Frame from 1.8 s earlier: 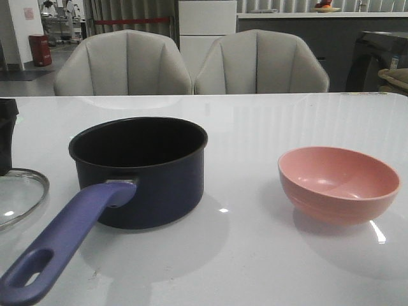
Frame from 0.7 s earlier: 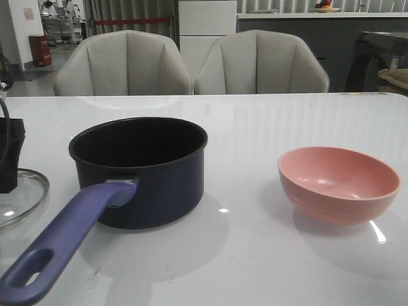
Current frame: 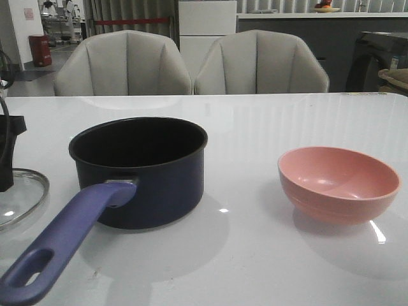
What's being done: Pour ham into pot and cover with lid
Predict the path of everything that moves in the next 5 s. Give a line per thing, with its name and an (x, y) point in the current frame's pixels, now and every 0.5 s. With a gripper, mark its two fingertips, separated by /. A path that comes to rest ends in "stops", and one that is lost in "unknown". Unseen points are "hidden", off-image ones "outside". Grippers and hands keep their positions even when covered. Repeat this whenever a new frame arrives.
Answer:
glass lid with blue knob: (14, 198) (15, 169) (16, 140) (60, 111) (112, 104) (119, 112) (126, 120) (130, 127) (132, 133) stops
black robot gripper: (0, 184)/(4, 190) (0, 154)/(7, 160) (0, 122)/(11, 128) (34, 92)/(74, 98) (88, 87)/(136, 92) (96, 94)/(142, 102) (104, 101)/(148, 112) (110, 108)/(154, 121) (113, 113)/(158, 126) (114, 112)/(161, 126) (115, 111)/(165, 126)

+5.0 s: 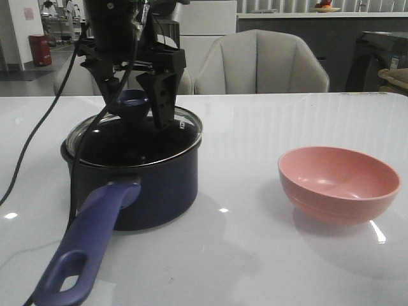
black robot gripper: (115, 111)/(164, 127) (119, 105)/(171, 115) (103, 77)/(156, 91) (90, 55)/(143, 74) outside outside outside outside outside outside outside

